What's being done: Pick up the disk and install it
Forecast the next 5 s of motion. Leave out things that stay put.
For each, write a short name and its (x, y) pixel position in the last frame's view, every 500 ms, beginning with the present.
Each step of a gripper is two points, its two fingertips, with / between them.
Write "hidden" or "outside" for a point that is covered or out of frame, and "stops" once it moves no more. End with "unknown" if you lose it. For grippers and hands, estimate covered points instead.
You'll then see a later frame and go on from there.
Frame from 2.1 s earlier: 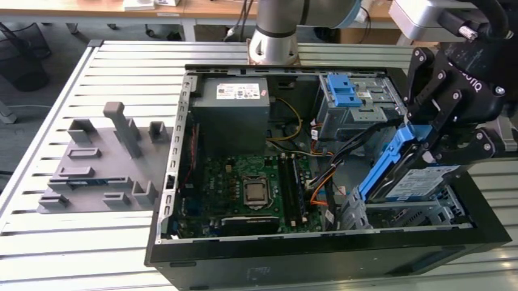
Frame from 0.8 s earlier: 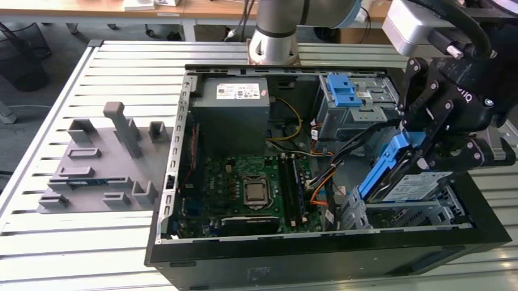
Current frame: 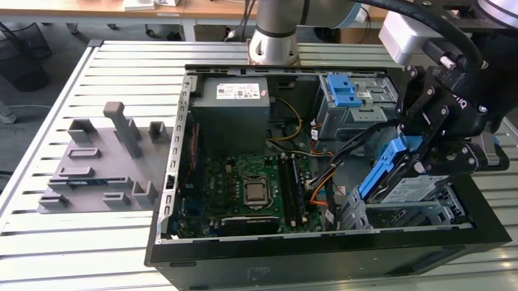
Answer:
hard disk in blue caddy: (419, 173) (418, 175) (417, 176) (415, 178) (413, 180) (412, 181) (411, 182) (409, 184) (408, 186) (407, 188) (405, 189)
gripper: (398, 154)/(407, 173) (397, 156)/(405, 174) (395, 157)/(404, 176) (394, 159)/(402, 178) (393, 161)/(401, 180) (391, 163)/(399, 182) (390, 165)/(398, 184) (388, 167)/(396, 185) (387, 169)/(395, 187) (386, 171)/(393, 189) (384, 172)/(392, 190)

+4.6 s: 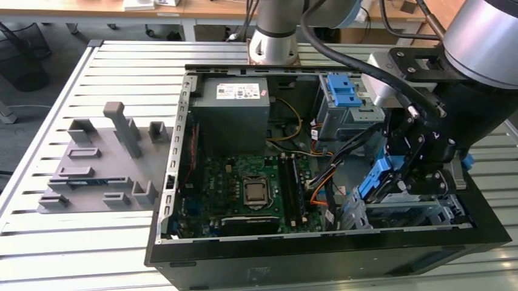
hard disk in blue caddy: (406, 188) (405, 189) (404, 190) (403, 192) (401, 193) (395, 199) (390, 204) (385, 209) stops
gripper: (385, 171)/(393, 189) (384, 173)/(392, 191) (383, 174)/(390, 192) (382, 175)/(389, 193) (382, 175)/(389, 193) (382, 175)/(389, 194) (381, 173)/(390, 196) (382, 176)/(389, 193) (385, 182)/(386, 187) stops

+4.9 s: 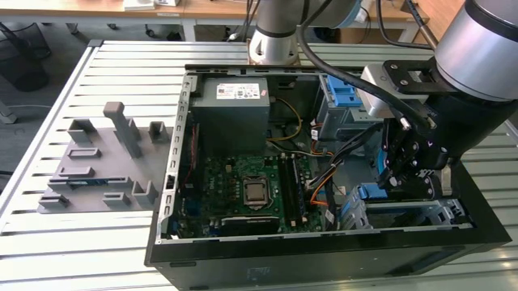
gripper: (386, 184)/(386, 185) (386, 184)/(386, 185) (387, 184)/(387, 185) (392, 184)/(392, 184) (401, 183)/(401, 183) (411, 181)/(411, 181) (414, 179)/(414, 179) (415, 177)/(415, 177) (415, 174)/(415, 175) (419, 170)/(419, 171) (425, 166)/(425, 166)

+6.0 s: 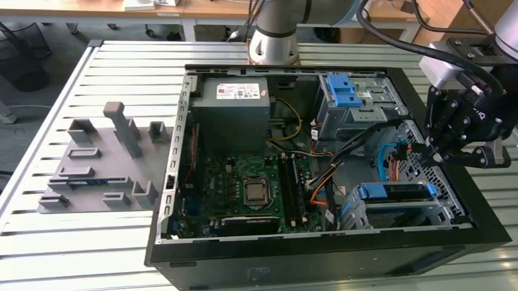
gripper: (427, 162)/(427, 163) (427, 159)/(427, 160) (425, 156)/(425, 156) (422, 151)/(422, 151) (422, 149)/(422, 149) (422, 148)/(422, 149) (422, 147)/(423, 147) stops

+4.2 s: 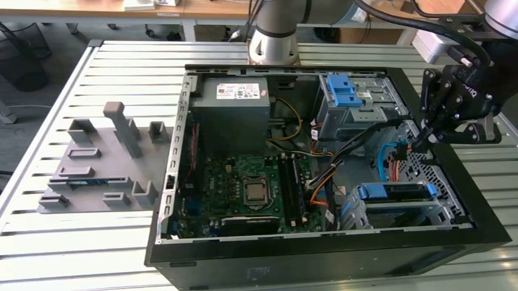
gripper: (422, 145)/(422, 145) (422, 145)/(422, 145) (419, 142)/(422, 146) (417, 140)/(421, 148) (415, 138)/(420, 146) (414, 137)/(418, 144) (414, 139)/(419, 146) (414, 141)/(419, 148) stops

